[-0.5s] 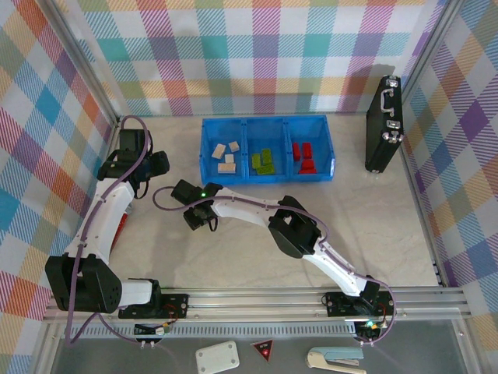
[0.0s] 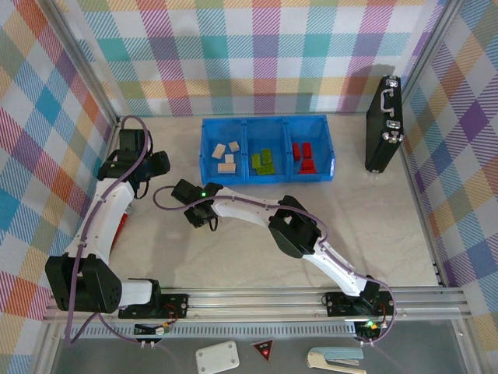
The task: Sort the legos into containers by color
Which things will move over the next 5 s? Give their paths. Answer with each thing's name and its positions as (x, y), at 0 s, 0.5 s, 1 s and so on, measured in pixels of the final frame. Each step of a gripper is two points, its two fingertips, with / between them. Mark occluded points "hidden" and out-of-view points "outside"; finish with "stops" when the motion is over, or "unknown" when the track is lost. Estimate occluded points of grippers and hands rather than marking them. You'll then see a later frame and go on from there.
robot's left gripper: (146, 165)/(161, 161) (146, 165)/(162, 161) (147, 165)/(162, 161) (148, 165)/(163, 161) (149, 165)/(164, 161) (150, 165)/(165, 161) (151, 166)/(166, 162) (151, 166)/(166, 162) (151, 166)/(166, 162) (149, 165)/(167, 160) (149, 177)/(175, 164)
robot's right gripper: (197, 220)/(205, 215) (211, 219)/(218, 214) (231, 212)/(239, 207) (258, 188)/(267, 186) (265, 159)/(274, 158) (265, 147)/(273, 145) (268, 146)/(275, 143) (272, 149)/(281, 146) (270, 146)/(283, 143) (279, 143)/(294, 140) (312, 177)/(340, 176)

